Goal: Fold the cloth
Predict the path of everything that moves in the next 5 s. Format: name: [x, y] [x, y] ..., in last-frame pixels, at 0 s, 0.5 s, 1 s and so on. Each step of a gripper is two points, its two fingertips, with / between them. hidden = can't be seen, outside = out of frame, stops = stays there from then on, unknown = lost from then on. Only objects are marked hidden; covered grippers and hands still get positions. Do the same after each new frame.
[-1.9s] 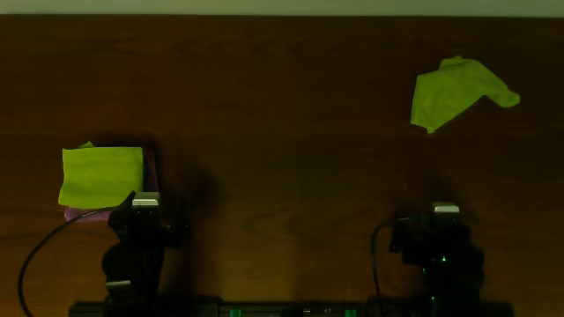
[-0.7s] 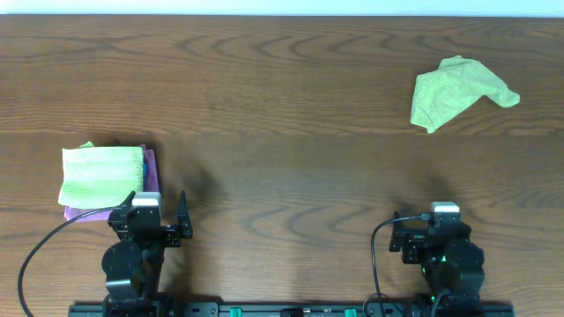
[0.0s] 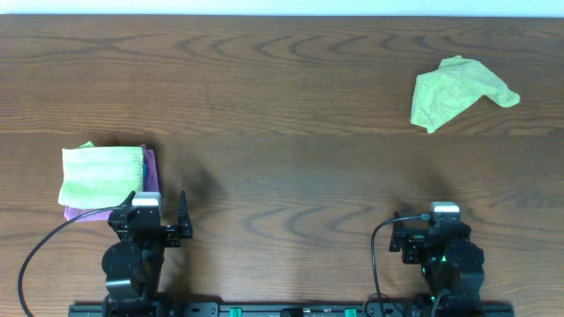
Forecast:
robot's right gripper: [397, 214]/[443, 214] [398, 210]/[444, 210] [419, 191]/[468, 200] [430, 153]/[478, 166] [456, 117]/[503, 138] [472, 95]/[516, 117] [463, 77]/[504, 94] [462, 75]/[503, 92] [464, 71]/[503, 91] [448, 83]/[482, 104] [436, 83]/[467, 104]

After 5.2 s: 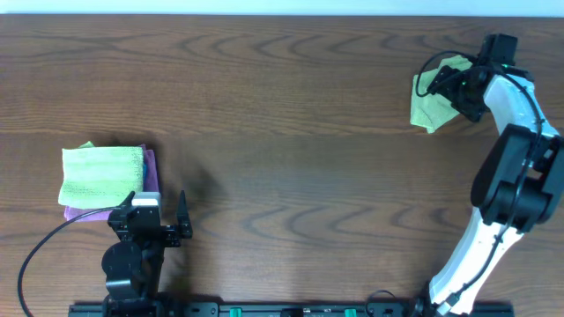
green cloth: [457, 92] [457, 93] [440, 98] [422, 99] [370, 104] [315, 120] [303, 132] [297, 135] [301, 130] [314, 121] [317, 120]
robot's right gripper: [431, 88]/[457, 106] [444, 96]/[444, 96] [428, 94]/[428, 94] [424, 81]/[424, 81] [375, 84]/[375, 84] [324, 99]/[324, 99] [307, 112]/[307, 112] [295, 119]/[295, 119] [314, 109]/[314, 109] [321, 93]/[340, 91] [313, 104]/[347, 100]

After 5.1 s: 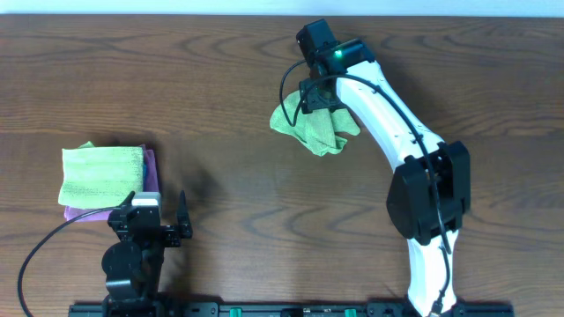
green cloth: [316, 121] [328, 114] [328, 118] stops
robot's left gripper: [136, 194]/[182, 193] [141, 195]/[184, 191] [171, 196]/[198, 186] [197, 137]/[223, 120] [241, 124]/[261, 100] [268, 134]/[294, 109] [288, 151]/[317, 129] [296, 152]/[321, 127] [309, 155]/[329, 133] [311, 150]/[320, 141] [313, 149]/[320, 143]
robot's right gripper: [314, 103]/[349, 99] [345, 92]/[381, 92] [331, 101]/[366, 102] [328, 112]/[363, 113] [355, 104]/[389, 109] stops

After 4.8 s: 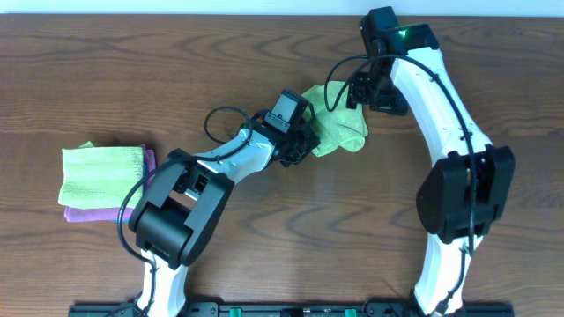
green cloth: [331, 118] [328, 119] [320, 122] [293, 128] [284, 126] [284, 126] [284, 126] [284, 126] [286, 127] [288, 132] [291, 136]
robot's left gripper: [310, 149]/[318, 141] [317, 149]/[317, 148] [282, 150]/[282, 150] [244, 152]/[245, 152] [232, 152]/[233, 151] [232, 152]/[232, 152] [232, 153]/[232, 153] [232, 153]/[232, 153] [232, 155]/[232, 155] [232, 173]/[233, 173] [231, 161]/[231, 161]
robot's right gripper: [356, 107]/[387, 112] [357, 108]/[387, 113] [359, 114]/[387, 118] [345, 121]/[375, 125] [338, 150]/[367, 153] [321, 144]/[348, 148] [321, 141]/[345, 145] [325, 149]/[342, 152] [336, 152]/[336, 152] [340, 156]/[340, 156] [345, 160]/[345, 160]

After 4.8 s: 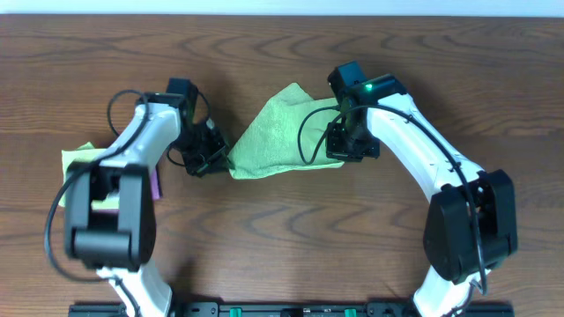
green cloth: [289, 135] [293, 139] [298, 143] [302, 152] [295, 183] [297, 195] [298, 187] [299, 175] [301, 162] [304, 148] [302, 144]
robot's left gripper: [232, 167]/[232, 167] [228, 163]/[229, 163] [227, 166]/[227, 166] [230, 167]/[231, 167] [225, 171]/[226, 170] [228, 182]/[229, 181] [222, 175]/[223, 175] [225, 152]/[226, 152] [230, 132]/[231, 132] [236, 116]/[237, 115] [237, 104]/[237, 104]
robot's right gripper: [342, 159]/[342, 159] [350, 156]/[350, 156] [355, 161]/[355, 161] [370, 169]/[370, 169] [371, 189]/[371, 189] [384, 193]/[384, 193] [379, 185]/[379, 185] [374, 150]/[374, 150] [364, 113]/[364, 113] [358, 88]/[358, 88] [350, 79]/[350, 79]

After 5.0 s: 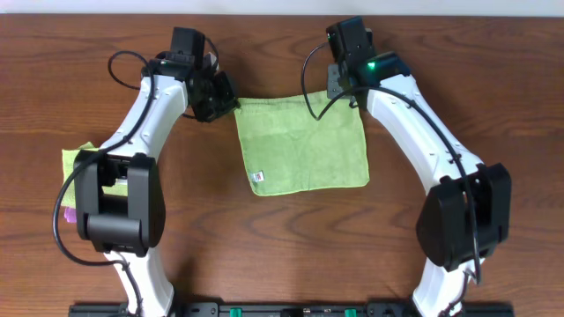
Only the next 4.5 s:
green cloth: [302, 144] [302, 133] stops
robot's left gripper: [237, 104]/[237, 104] [219, 100]/[247, 83] [222, 115]/[251, 95] [227, 158]/[258, 133] [244, 170]/[277, 147] [248, 183]/[276, 157] [253, 187]/[280, 160] [252, 188]/[276, 162] [253, 182]/[276, 157] [254, 177]/[274, 154]
robot's right gripper: [350, 79]/[350, 79] [336, 63]/[365, 62] [345, 89]/[376, 88] [371, 124]/[402, 133] [369, 147]/[394, 156] [375, 140]/[400, 149] [367, 145]/[390, 156] [365, 144]/[388, 155] [364, 148]/[387, 158] [358, 151]/[380, 163]

